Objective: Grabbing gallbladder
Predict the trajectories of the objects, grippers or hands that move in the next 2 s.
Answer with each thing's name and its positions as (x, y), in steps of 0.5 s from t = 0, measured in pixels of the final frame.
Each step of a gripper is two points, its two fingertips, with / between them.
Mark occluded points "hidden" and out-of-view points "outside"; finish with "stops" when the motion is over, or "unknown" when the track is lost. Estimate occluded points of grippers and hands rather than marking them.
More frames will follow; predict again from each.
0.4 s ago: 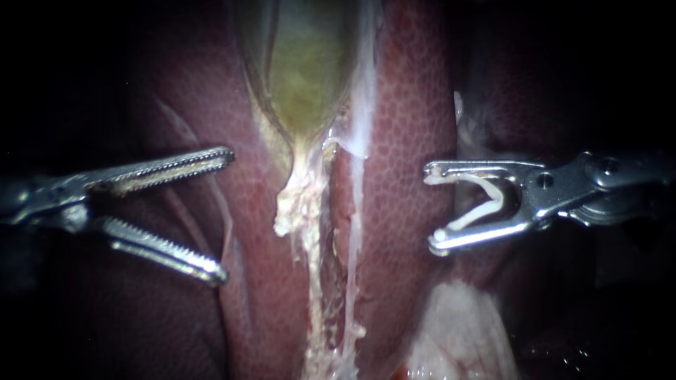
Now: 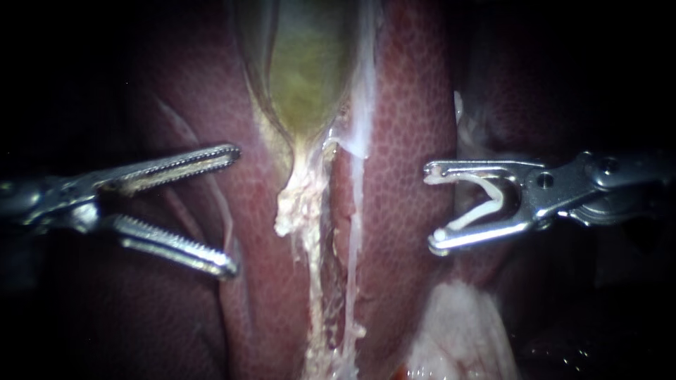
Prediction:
left gripper: (238, 152)/(235, 272) (284, 166)/(288, 273) (299, 161)/(316, 241) (300, 180)/(309, 220) (301, 195)/(304, 204)

